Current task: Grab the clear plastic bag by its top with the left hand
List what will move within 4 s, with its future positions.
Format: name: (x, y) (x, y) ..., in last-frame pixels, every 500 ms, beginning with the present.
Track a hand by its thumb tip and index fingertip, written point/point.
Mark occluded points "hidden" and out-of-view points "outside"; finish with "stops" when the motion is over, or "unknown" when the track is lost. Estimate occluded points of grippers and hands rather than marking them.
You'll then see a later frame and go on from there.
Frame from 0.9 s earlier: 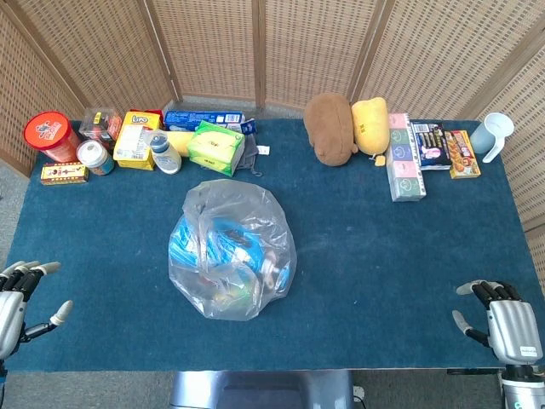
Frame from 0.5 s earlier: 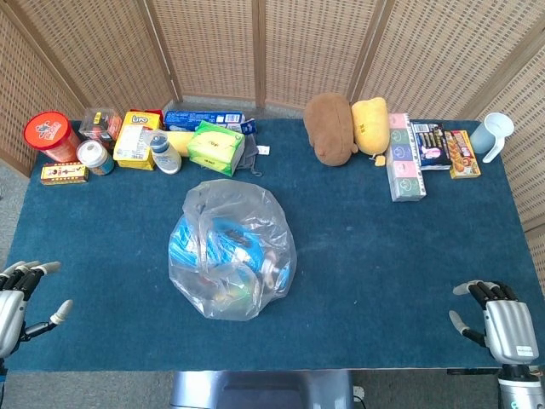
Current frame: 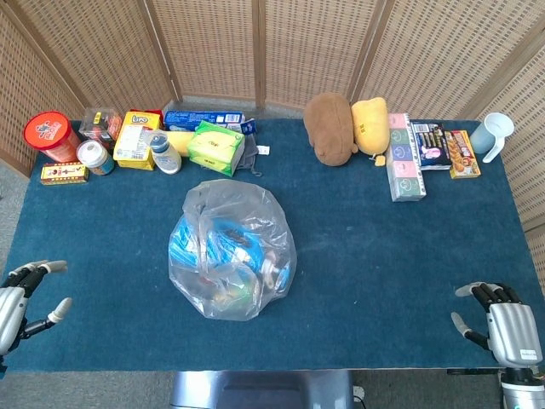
clear plastic bag of groceries: (232, 250) (232, 250) (232, 250) (232, 250) (233, 249) (234, 248) (234, 245) (232, 240) (230, 238)
left hand: (69, 300)/(66, 264) (99, 285)/(106, 255) (137, 272)/(150, 247) (182, 264)/(195, 243) (218, 248)/(233, 235) (228, 214)/(254, 214) (214, 182)/(248, 191) (196, 166)/(220, 177) (194, 158)/(208, 171)
right hand: (453, 314)/(456, 293) (459, 315)/(463, 294) (464, 316)/(468, 296) (473, 320)/(478, 299) (481, 322)/(488, 302) (485, 323)/(492, 303) (485, 323)/(492, 303) (480, 321)/(487, 301) (478, 320)/(485, 300)

